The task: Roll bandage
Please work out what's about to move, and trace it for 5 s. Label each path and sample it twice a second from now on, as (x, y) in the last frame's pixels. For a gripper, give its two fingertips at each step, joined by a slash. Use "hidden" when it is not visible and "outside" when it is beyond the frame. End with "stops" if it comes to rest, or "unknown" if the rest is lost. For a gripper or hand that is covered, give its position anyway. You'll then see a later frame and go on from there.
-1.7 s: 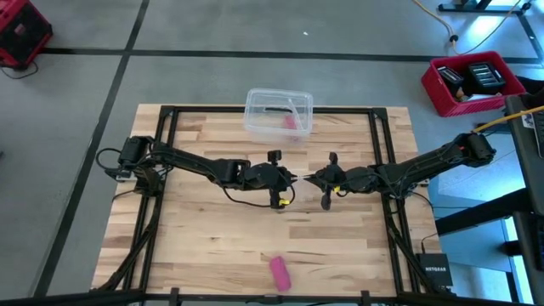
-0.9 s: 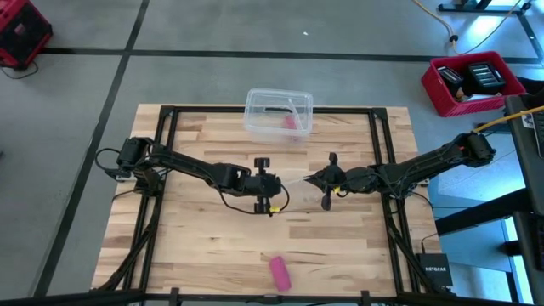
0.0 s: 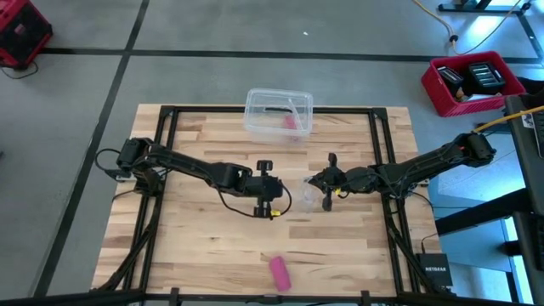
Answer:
clear plastic bag: (303, 195) (303, 195) (301, 195) (300, 195) (299, 195) (299, 196) (299, 196) (296, 195) (292, 191) (288, 188) (286, 187)
robot's left gripper: (278, 187)/(278, 189) (275, 184)/(275, 186) (274, 180)/(274, 190) (293, 175)/(293, 187) (293, 172)/(294, 184) (292, 173)/(292, 185) (284, 179)/(284, 187) (276, 176)/(276, 176) (273, 166)/(273, 166) (274, 168)/(274, 168) (275, 174)/(275, 174)
robot's right gripper: (304, 180)/(304, 179) (304, 180)/(304, 180) (304, 180)/(305, 180) (303, 180)/(303, 180) (302, 180)/(303, 180) (302, 182)/(302, 182) (301, 184)/(301, 184) (305, 176)/(306, 172) (288, 186)/(287, 174) (281, 177)/(280, 171) (282, 178)/(280, 172)

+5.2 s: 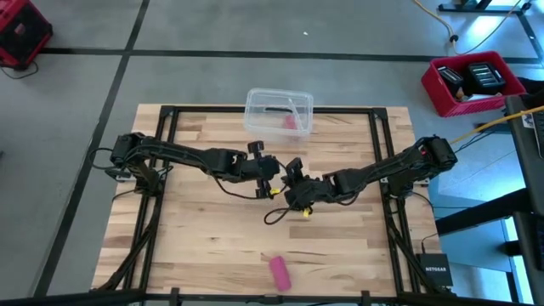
pink bandage roll: (280, 273) (280, 273) (280, 273) (280, 273) (280, 273) (280, 273) (280, 273) (280, 273) (283, 272) (309, 262) hidden
clear plastic bag: (286, 187) (283, 188) (282, 195) (283, 198) (283, 198) (284, 197) stops
robot's left gripper: (274, 168)/(275, 168) (273, 156)/(273, 156) (276, 182)/(276, 182) (284, 189)/(284, 190) (282, 192)/(282, 192) stops
robot's right gripper: (283, 180)/(282, 177) (279, 195)/(279, 195) (278, 206)/(278, 206) (275, 210)/(275, 210) (274, 215)/(273, 212) (287, 234)/(284, 220) (282, 271)/(280, 255) (278, 265)/(279, 251) (280, 268)/(280, 255) (311, 257)/(313, 243) (320, 245)/(328, 234)

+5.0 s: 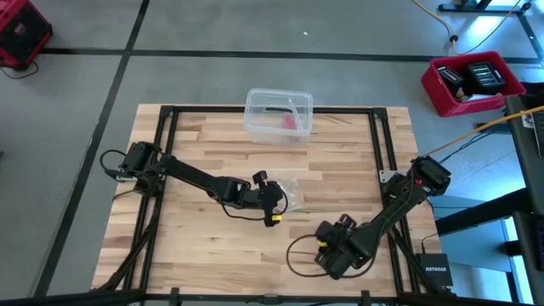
pink bandage roll: hidden (343, 229) hidden hidden (306, 238) (292, 244) (292, 254) (293, 250) (296, 245) (297, 239) (295, 237)
clear plastic bag: (286, 195) (286, 195) (286, 195) (287, 199) (290, 217) (291, 229) (294, 230) (295, 229) (296, 229) (294, 229) (291, 231)
robot's left gripper: (282, 196)/(282, 196) (282, 196)/(282, 196) (282, 196)/(282, 196) (282, 198)/(282, 198) (291, 221)/(291, 221) (294, 236)/(294, 236) (299, 233)/(299, 233) (298, 236)/(298, 236) (295, 240)/(295, 240) (294, 230)/(294, 230) (293, 233)/(293, 233)
robot's right gripper: (320, 245)/(328, 234) (326, 244)/(334, 231) (331, 241)/(341, 229) (327, 238)/(331, 231) (297, 239)/(300, 229) (283, 243)/(284, 234) (280, 256)/(280, 246) (284, 252)/(284, 242) (288, 245)/(289, 236) (295, 239)/(298, 230) (291, 245)/(295, 230)

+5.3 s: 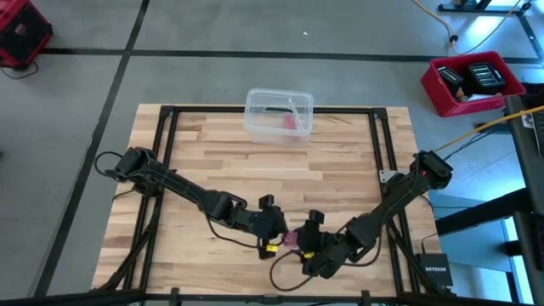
pink bandage roll: (292, 239) (289, 233) (287, 219) (288, 209) (295, 231) (292, 229) (286, 221) (290, 236) (291, 229) (285, 218) hidden
clear plastic bag: (289, 234) (287, 226) (285, 213) (286, 205) (293, 230) (292, 227) (285, 219) (290, 234) (292, 229) (287, 218) hidden
robot's right gripper: (290, 248)/(293, 231) (290, 249)/(293, 234) (284, 230)/(284, 228) (285, 226)/(285, 226) (297, 253)/(297, 252) (296, 236)/(296, 236) (286, 224)/(286, 223) (295, 247)/(295, 246) (295, 236)/(295, 235) (294, 235)/(295, 234) (293, 227)/(293, 226)

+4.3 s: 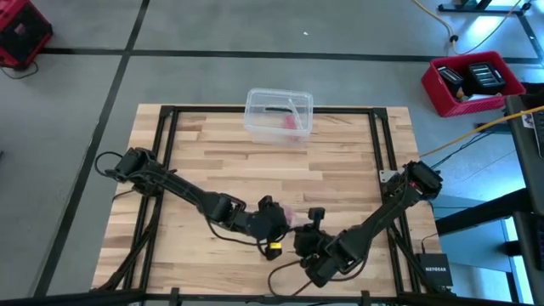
pink bandage roll: (285, 218) hidden hidden hidden (290, 246) (290, 245) (287, 237) (288, 244) (285, 243) (289, 249) (292, 256)
clear plastic bag: (287, 218) hidden hidden hidden (290, 244) (292, 245) (288, 238) (291, 245) (289, 244) (292, 250) (295, 258)
robot's left gripper: (292, 229)/(292, 229) (293, 229)/(293, 229) (293, 229)/(293, 229) (291, 228)/(292, 228) (288, 231)/(288, 231) (288, 233)/(288, 233) (287, 234)/(287, 234) (287, 235)/(287, 236) (287, 235)/(287, 236) (286, 238)/(286, 239) (277, 235)/(276, 244)
robot's right gripper: (294, 228)/(295, 227) (298, 231)/(298, 230) (283, 234)/(283, 233) (272, 230)/(272, 230) (291, 251)/(291, 250) (324, 247)/(324, 246) (319, 249)/(323, 238) (306, 259)/(309, 246) (300, 255)/(301, 250) (303, 255)/(303, 255) (307, 260)/(307, 260)

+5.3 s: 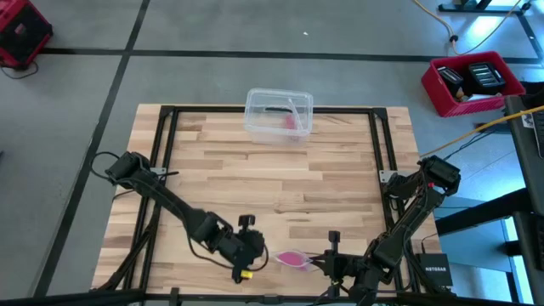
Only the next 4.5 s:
robot's left gripper: (262, 244)/(261, 252) (269, 246)/(269, 255) stops
robot's right gripper: (307, 260)/(307, 260) (307, 260)/(307, 259) (307, 260)/(307, 259) (309, 266)/(309, 265) (293, 262)/(294, 251) (271, 255)/(271, 247) (271, 259)/(271, 251) (269, 254)/(269, 247) stops

